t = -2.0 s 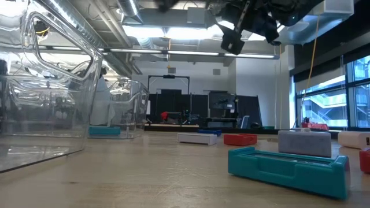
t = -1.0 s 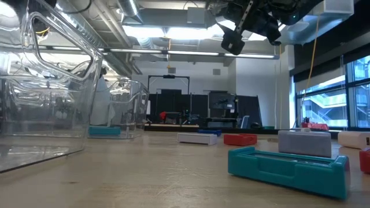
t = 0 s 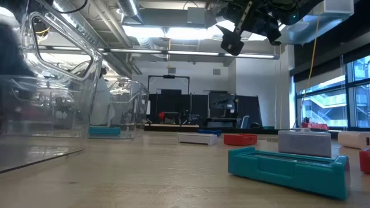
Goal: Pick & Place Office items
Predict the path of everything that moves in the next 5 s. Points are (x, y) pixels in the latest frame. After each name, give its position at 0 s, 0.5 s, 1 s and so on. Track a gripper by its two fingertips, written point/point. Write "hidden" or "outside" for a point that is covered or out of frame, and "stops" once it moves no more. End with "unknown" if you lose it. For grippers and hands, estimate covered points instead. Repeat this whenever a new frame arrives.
blue plastic holder: (209, 133) (209, 133) (209, 133) (209, 133) (209, 133) (208, 133) (207, 133) (207, 133) (208, 118) (206, 63) hidden
robot's left gripper: outside (11, 20)/outside (137, 1)/outside (148, 5)/outside (148, 15)/(154, 12) (147, 19)/(153, 18) (149, 21)/(154, 19) (149, 21)/(153, 19) (148, 20)/(152, 20) (159, 12)/(166, 9) outside
robot's right gripper: outside/(216, 25) (213, 20)/(208, 46) (213, 81)/(217, 90) (215, 114)/(223, 115) (215, 130)/(222, 128) (209, 126)/(217, 125) (206, 131)/(213, 130) (208, 138)/(214, 136) (207, 122)/(211, 124) (201, 48)/(206, 52) (207, 12)/(211, 12)

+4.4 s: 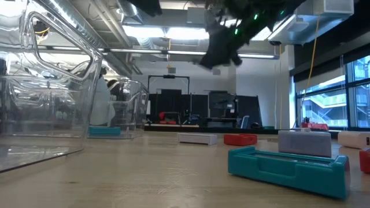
blue plastic holder: (206, 63) hidden hidden hidden hidden hidden hidden hidden (153, 14) (127, 49) (88, 86)
robot's left gripper: (153, 16)/(160, 14) outside outside (203, 0)/outside outside outside outside outside (191, 14)/(194, 11) (130, 50)/(134, 48) (82, 93)/(85, 94)
robot's right gripper: (201, 64)/(206, 67) (207, 15)/(211, 16) (209, 5)/(213, 2) outside outside outside outside (207, 1)/outside (237, 32)/(243, 30) (254, 51)/(262, 49) (253, 52)/(262, 51)

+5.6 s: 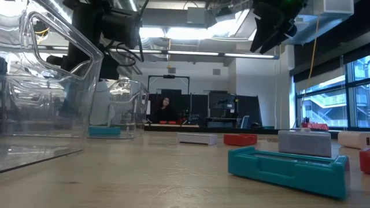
blue plastic holder: (80, 98) (81, 108) (80, 112) stops
small white item: (305, 134) (305, 134) (305, 134) (305, 134) (305, 134) (305, 134) (305, 134) (306, 134) (302, 126) (257, 87) hidden
robot's left gripper: (74, 105)/(77, 106) (88, 106)/(92, 107) (87, 112)/(90, 114) (83, 112)/(91, 115) (98, 79)/(108, 81) (127, 55)/(138, 55) (136, 47)/(147, 46) (143, 45)/(155, 43) (143, 45)/(155, 43) (157, 41)/(169, 36) (191, 3)/(197, 1)
robot's right gripper: (252, 51)/(262, 53) (252, 51)/(262, 53) (252, 51)/(261, 53) (253, 52)/(261, 53) (261, 62)/(273, 63) (290, 107)/(308, 108) (292, 129)/(311, 132) (296, 142)/(311, 142) (302, 142)/(309, 142) (259, 107)/(264, 110) (206, 18)/(208, 28)

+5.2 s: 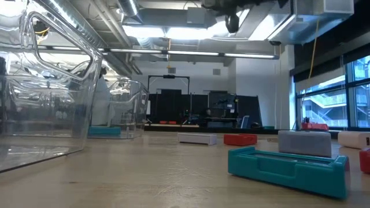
robot's left gripper: outside outside outside outside outside outside outside outside outside outside (8, 5)/outside
robot's right gripper: outside/(202, 5) outside outside outside outside outside outside outside/(217, 4) outside/(224, 4) outside/(221, 12) outside

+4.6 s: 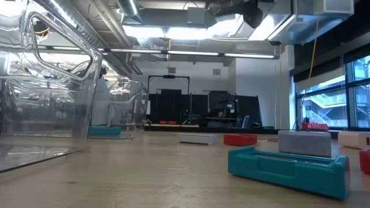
robot's left gripper: outside outside outside outside outside outside (36, 47)/(11, 40) (99, 39)/(98, 37) (165, 34)/(173, 30) outside outside
robot's right gripper: outside/(221, 11) outside (261, 20)/(266, 39) (273, 28)/(279, 43) (274, 26)/(281, 42) (334, 61)/(352, 63) (344, 113)/outside (341, 144)/outside (343, 143)/(362, 146) (265, 62)/(277, 73) outside

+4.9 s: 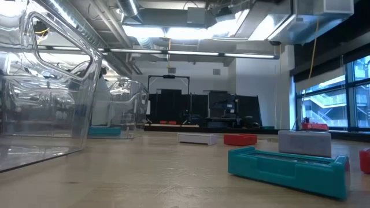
robot's right gripper: outside outside outside outside outside outside outside outside (234, 12)/(247, 36) (263, 62)/(278, 77) (290, 114)/(302, 114)

